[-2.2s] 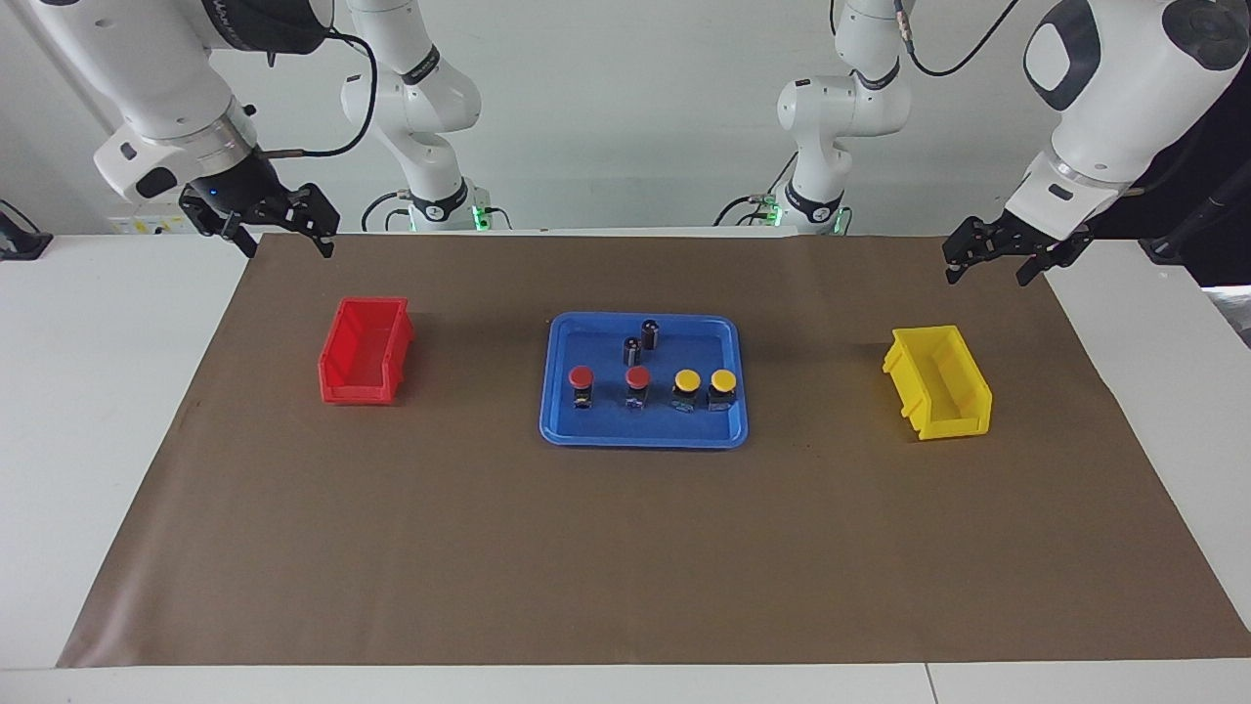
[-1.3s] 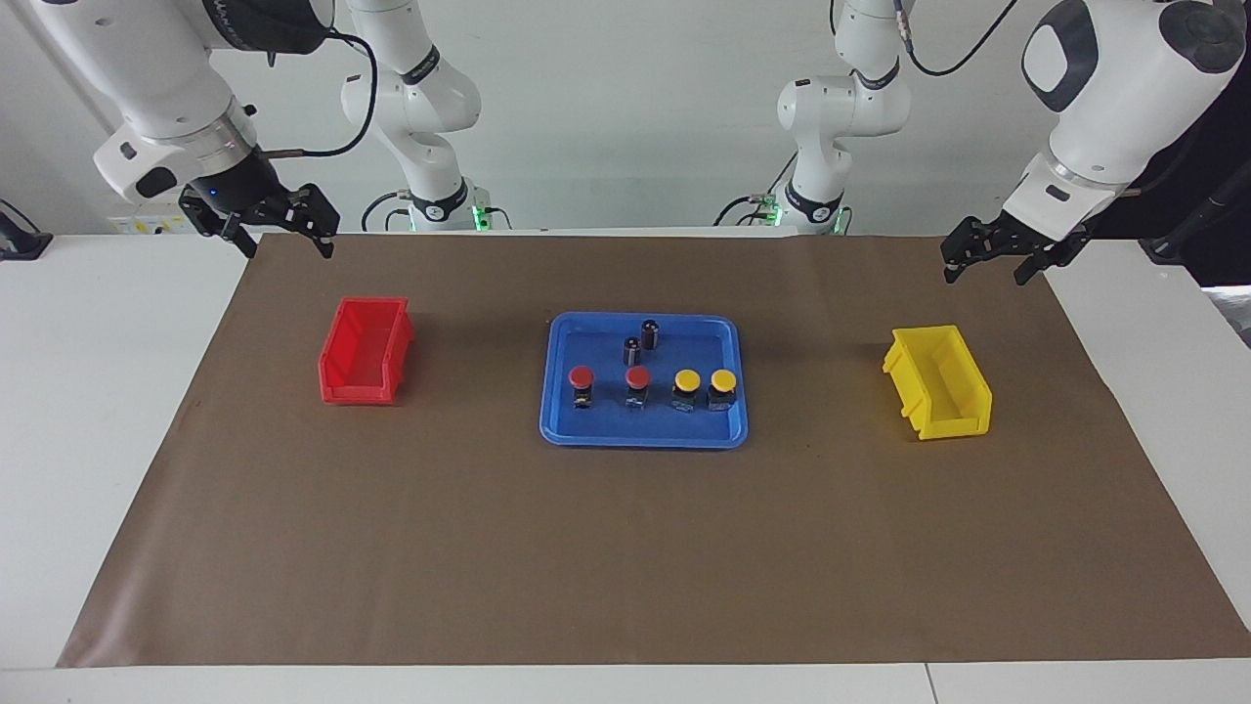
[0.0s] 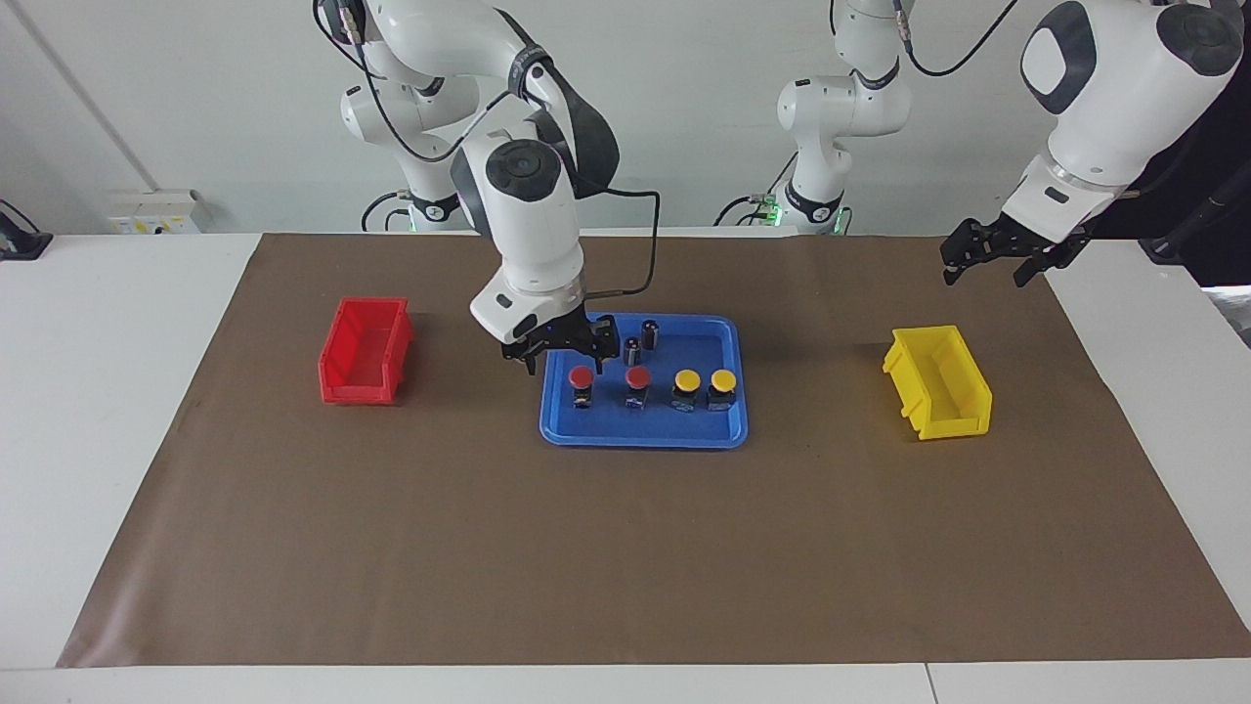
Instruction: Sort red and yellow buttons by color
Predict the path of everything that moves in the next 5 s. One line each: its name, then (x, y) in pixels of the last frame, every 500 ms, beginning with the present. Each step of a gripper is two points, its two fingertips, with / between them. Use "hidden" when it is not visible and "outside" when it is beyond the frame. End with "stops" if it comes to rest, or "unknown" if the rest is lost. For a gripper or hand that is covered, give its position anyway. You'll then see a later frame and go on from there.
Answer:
red button: (581, 387) (581, 387) (581, 387) (581, 387) (581, 387) (541, 376) (426, 341) (351, 310) (353, 315) (365, 322) (368, 324)
robot's left gripper: (953, 279)/(1018, 280) (955, 279)/(1020, 280) (958, 278)/(1022, 278) (956, 284)/(1020, 284) (952, 289)/(1016, 289) (834, 333)/(893, 329) (720, 380)/(773, 374) (719, 384)/(767, 379) (705, 381)/(749, 376) stops
robot's right gripper: (537, 376)/(598, 375) (556, 378)/(610, 377) (558, 382)/(601, 381) (562, 385)/(600, 383) (569, 387)/(594, 386) (548, 384)/(573, 382) (398, 337)/(425, 333) (328, 309)/(353, 305) (340, 317)/(364, 313) (354, 324)/(376, 320) (358, 328)/(380, 325)

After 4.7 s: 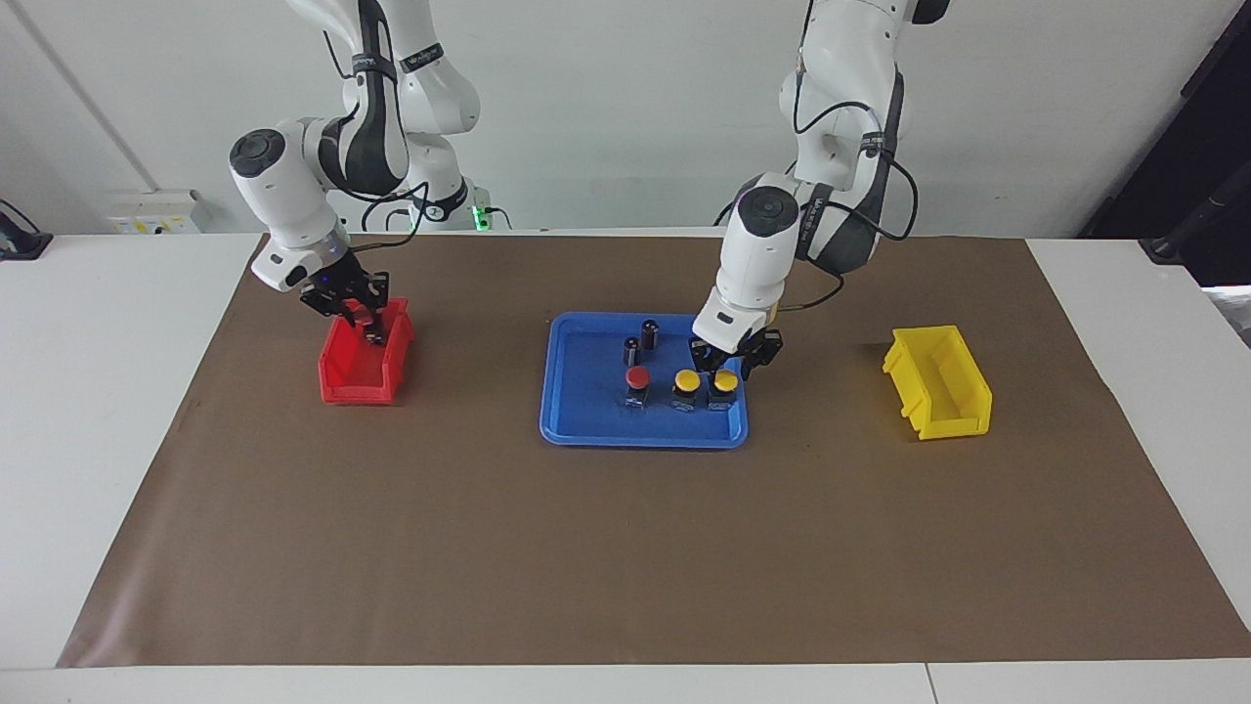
yellow button: (721, 389) (760, 374) (800, 359) (892, 350) (978, 352) (946, 362) (938, 360) stops
robot's left gripper: (710, 381)/(741, 378) (713, 382)/(736, 379) (724, 359)/(747, 355) (877, 339)/(902, 336) (978, 342)/(1003, 340) (941, 352)/(964, 350) (927, 356)/(950, 354) (923, 354)/(963, 350) (951, 302)/(1011, 297) (960, 264)/(1027, 263) (959, 274)/(1027, 274)
robot's right gripper: (356, 325)/(378, 321) (359, 329)/(382, 326) (353, 331)/(384, 326) (335, 324)/(370, 317) (465, 329)/(515, 323) (601, 391)/(648, 389) (611, 397)/(654, 396) (613, 393)/(652, 391) (614, 387)/(651, 385) (619, 385)/(656, 383) (627, 385)/(650, 383)

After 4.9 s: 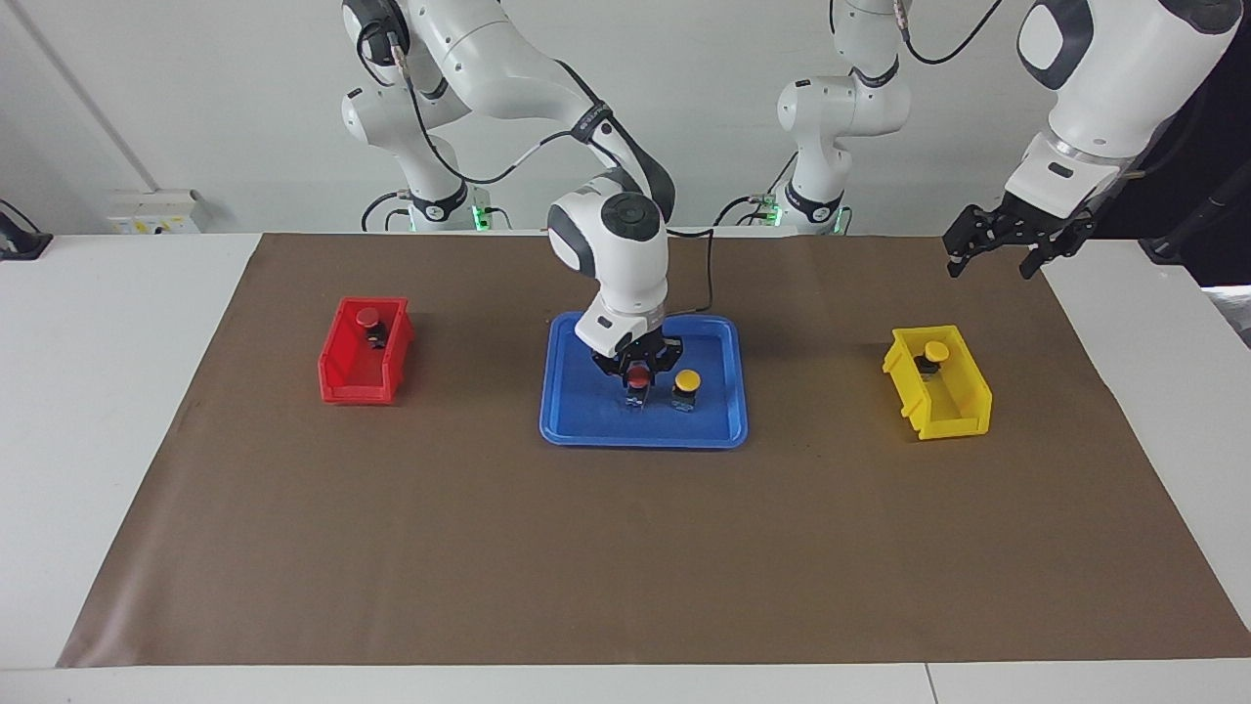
red button: (637, 387) (574, 380) (479, 365) (355, 350) (356, 346) (356, 353) (358, 359) stops
yellow button: (686, 389) (686, 389) (686, 389) (686, 389) (686, 389) (686, 389) (685, 386) (727, 376) (846, 370) (936, 375) (968, 390)
robot's left gripper: (957, 272)/(1025, 273) (959, 288)/(1025, 288) (954, 295)/(1021, 296) (754, 352)/(812, 347) (679, 379)/(733, 374) (664, 384)/(714, 379) (673, 386)/(696, 383) (691, 370)/(715, 366) (857, 365)/(884, 362) (951, 368)/(976, 365) (962, 386)/(987, 382)
robot's right gripper: (627, 385)/(650, 383) (619, 385)/(643, 384) (471, 361)/(498, 360) (339, 349)/(366, 347) (341, 345)/(365, 344) (340, 352)/(364, 350) (347, 357)/(371, 356) (350, 361)/(373, 359) (346, 361)/(376, 359) (328, 355)/(366, 351) (286, 312)/(349, 306)

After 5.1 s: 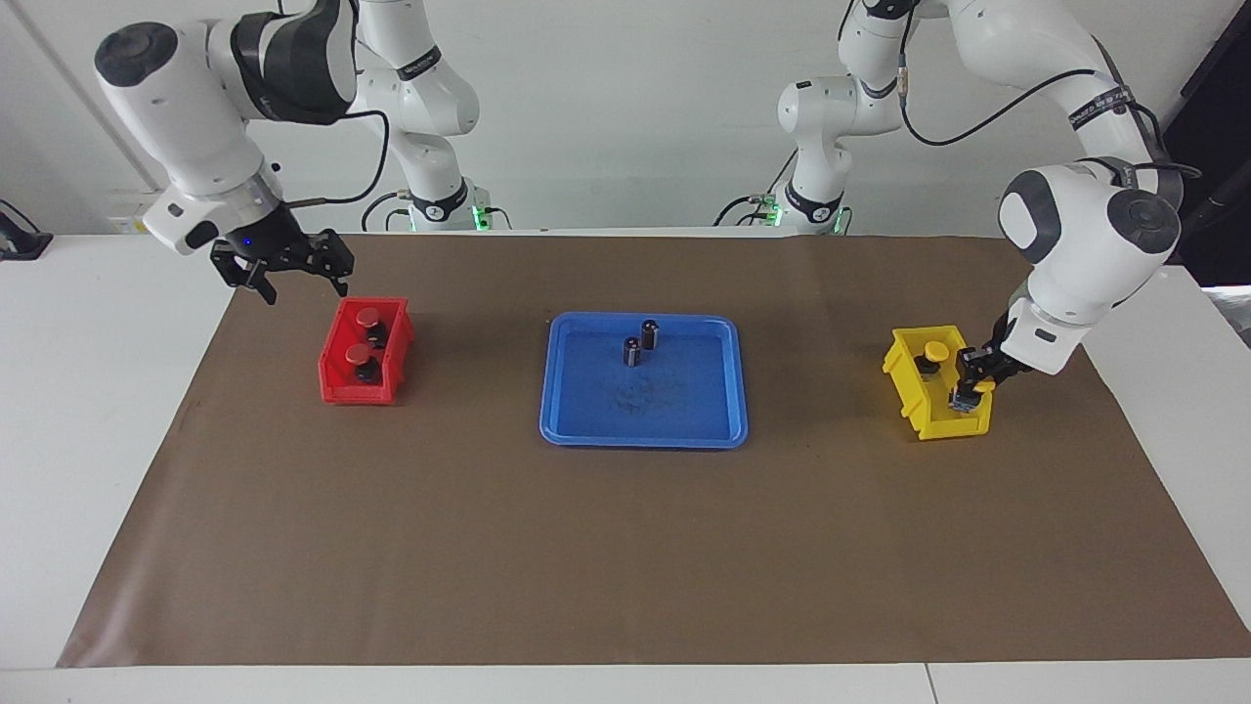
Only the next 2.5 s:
robot's left gripper: (967, 387)/(991, 382) (946, 389)/(969, 386) (941, 393)/(963, 389) (944, 393)/(984, 385) (964, 357)/(1020, 348) (954, 299)/(1017, 295)
robot's right gripper: (276, 301)/(342, 294) (235, 260)/(306, 256) (211, 259)/(282, 257) stops

